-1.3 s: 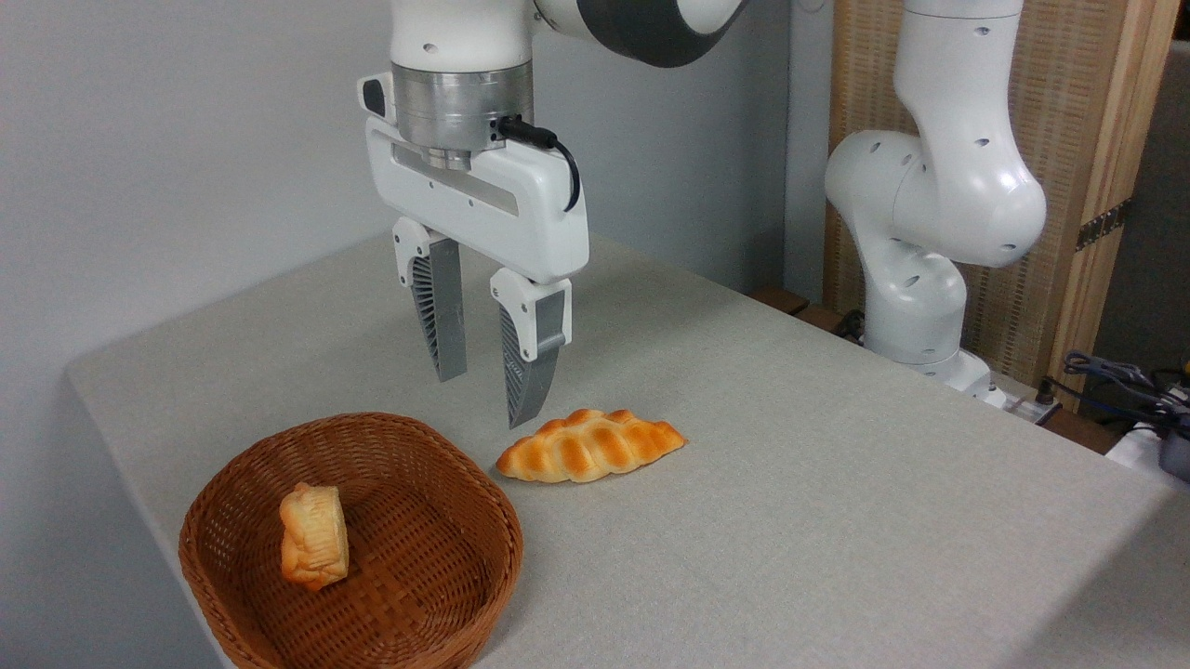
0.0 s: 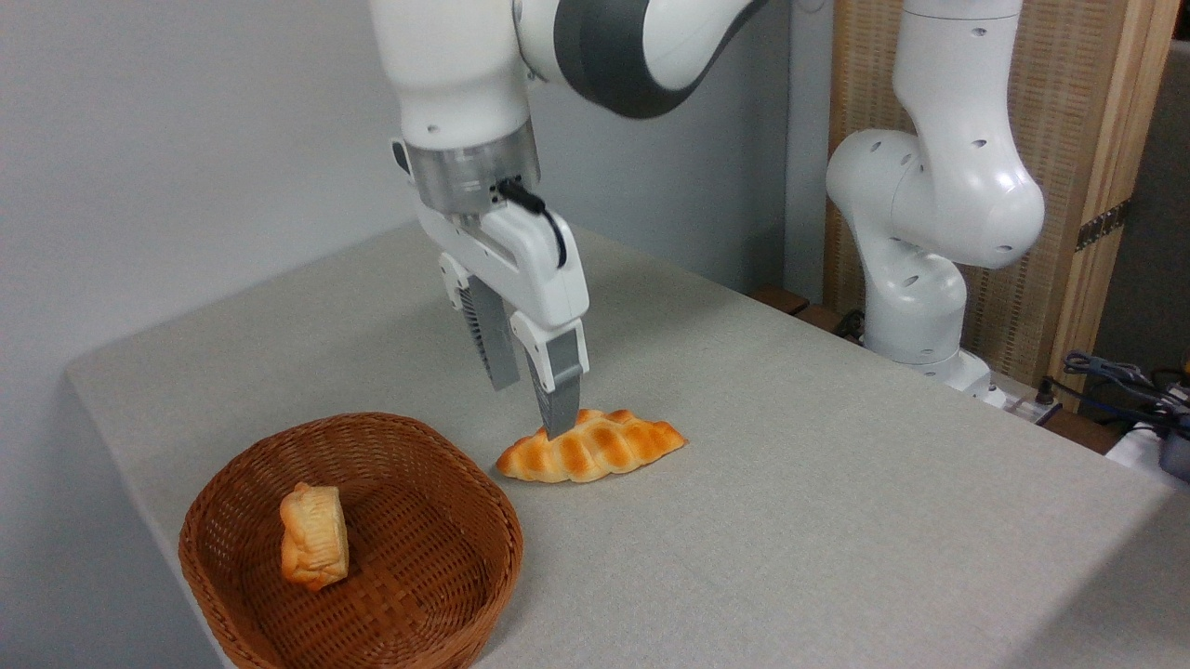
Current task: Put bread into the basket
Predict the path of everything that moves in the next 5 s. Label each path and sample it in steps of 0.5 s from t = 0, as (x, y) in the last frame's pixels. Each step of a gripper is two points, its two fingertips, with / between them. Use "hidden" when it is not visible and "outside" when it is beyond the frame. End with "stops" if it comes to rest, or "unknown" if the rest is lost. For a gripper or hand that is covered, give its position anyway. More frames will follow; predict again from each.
long braided bread: (591, 446) (591, 446) (589, 440) (588, 427) (584, 420) (588, 431) (585, 430) (579, 428) (542, 408) (460, 424) (405, 462)
robot gripper: (504, 388)/(560, 437) (578, 418)/(599, 468) (601, 427)/(606, 478) (597, 424)/(601, 476) (593, 420)/(595, 472) (595, 431)/(593, 455) (593, 429)/(591, 453) (586, 425)/(584, 449) (548, 406)/(551, 429) (467, 423)/(477, 447) (410, 435)/(430, 466)

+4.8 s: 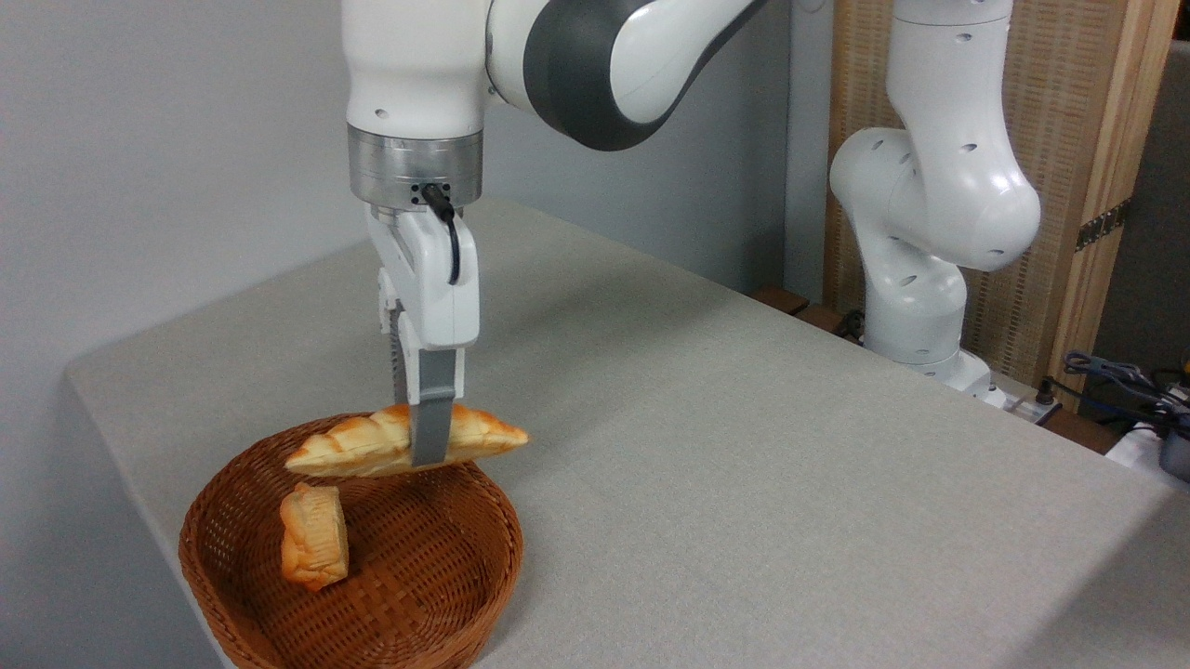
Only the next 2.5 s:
long braided bread: (405, 440) (405, 494) (404, 547) (404, 589) stops
small bread piece: (314, 535) (306, 548) (298, 562) (292, 572) stops
robot gripper: (413, 439)/(428, 465) (407, 431)/(434, 469) (401, 423)/(441, 473) (409, 414)/(461, 472) (476, 403)/(534, 455) (469, 396)/(526, 448)

